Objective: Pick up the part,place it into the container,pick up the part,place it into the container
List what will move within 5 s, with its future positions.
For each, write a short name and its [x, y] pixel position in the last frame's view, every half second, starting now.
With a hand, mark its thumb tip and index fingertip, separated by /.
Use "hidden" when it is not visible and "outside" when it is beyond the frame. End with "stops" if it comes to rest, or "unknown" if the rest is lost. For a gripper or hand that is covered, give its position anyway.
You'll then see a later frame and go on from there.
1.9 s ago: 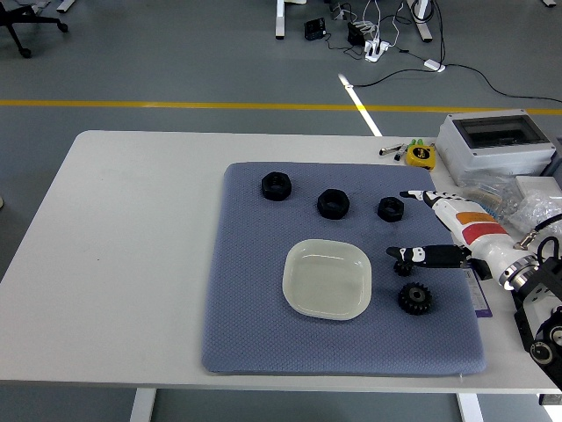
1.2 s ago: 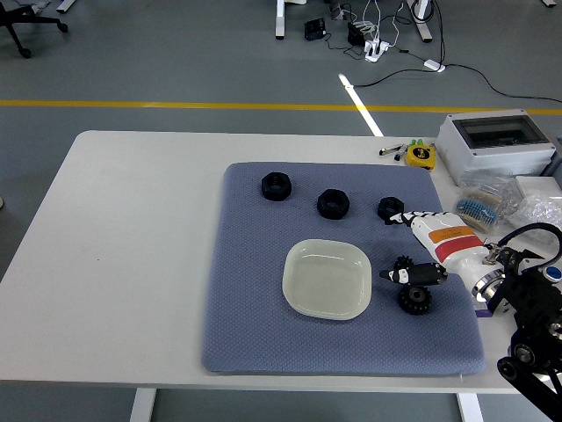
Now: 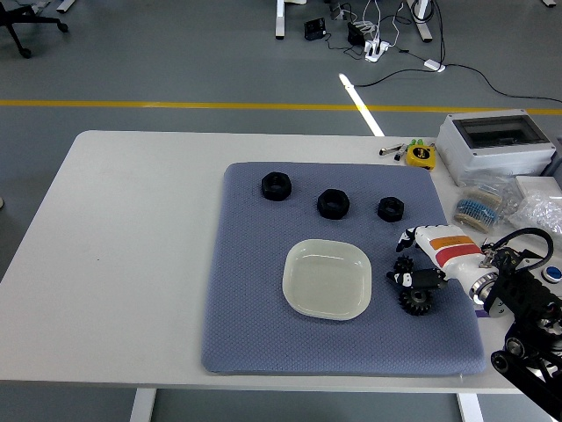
white five-fingered robot hand: [387, 274]/[397, 251] [391, 274]/[400, 254] [392, 273]/[400, 258] [389, 270]/[400, 262] [387, 266]/[401, 262] [388, 270]/[396, 245] [393, 280]/[390, 233] [396, 273]/[397, 238] [402, 279]/[401, 247] [403, 280]/[405, 254] [404, 280]/[406, 259]
human hand, with bead bracelet and ring on the left: outside outside outside outside outside outside outside [50, 72]/[53, 79] [177, 72]/[184, 81] [237, 99]/[243, 112] [349, 214]/[365, 235]

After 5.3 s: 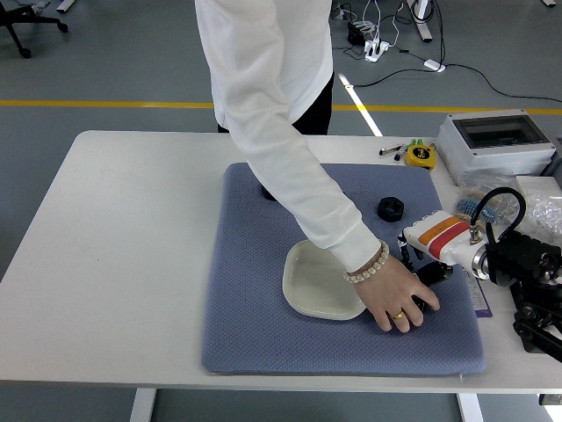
small black gear: [404, 268] [403, 269] [401, 262] [382, 250] [343, 274] [338, 283] stops
large black gear: [414, 297] [404, 288] [347, 190] [380, 171] [419, 262] [423, 281] stops
white five-fingered robot hand: [404, 280]/[407, 262] [400, 277]/[407, 261] [394, 268]/[404, 254] [377, 258]/[386, 242] [338, 282]/[346, 265] [340, 283]/[339, 251] [353, 276]/[340, 224] [401, 286]/[389, 238] [418, 296]/[412, 255] [417, 299]/[419, 264] [413, 295]/[421, 267]
human hand, with bead bracelet and ring on the left: [416, 283]/[437, 309] [408, 284]/[417, 304] [347, 180]/[348, 201] [374, 170]/[384, 167] [408, 255]/[431, 253] outside outside outside outside outside outside

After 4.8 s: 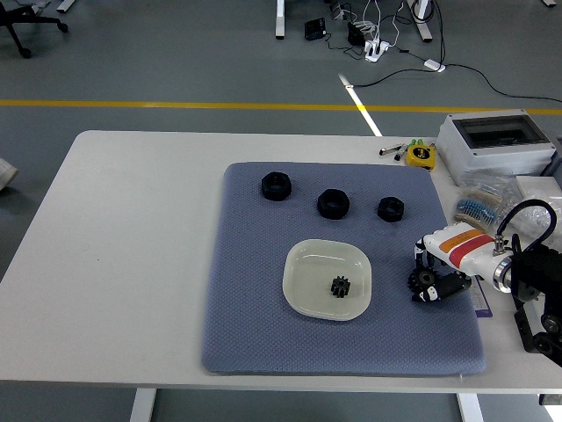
large black gear: [423, 281] [424, 279] [413, 273] [388, 262] [351, 260] [332, 258] [321, 260] [304, 273] stops
white five-fingered robot hand: [413, 298]/[419, 267] [414, 289]/[423, 266] [404, 284]/[413, 259] [383, 274]/[390, 247] [347, 272]/[352, 244] [328, 271]/[334, 243] [326, 272]/[317, 224] [328, 254]/[316, 193] [372, 184]/[380, 121] [431, 139]/[431, 91] [535, 119]/[499, 112]

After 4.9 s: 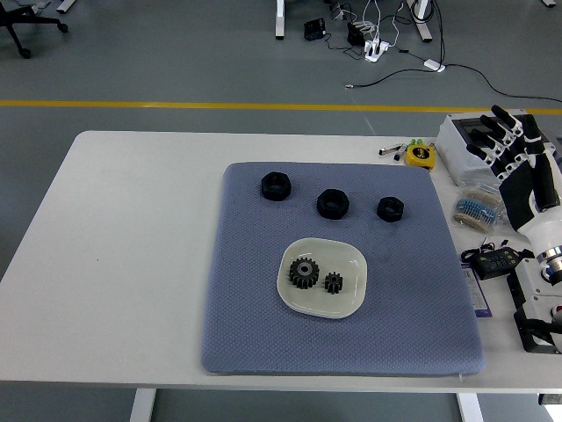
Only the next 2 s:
white five-fingered robot hand: [528, 116]/[493, 108] [559, 133]/[516, 129] [560, 155]/[523, 148] [560, 175]/[527, 166] [560, 187]/[530, 175]

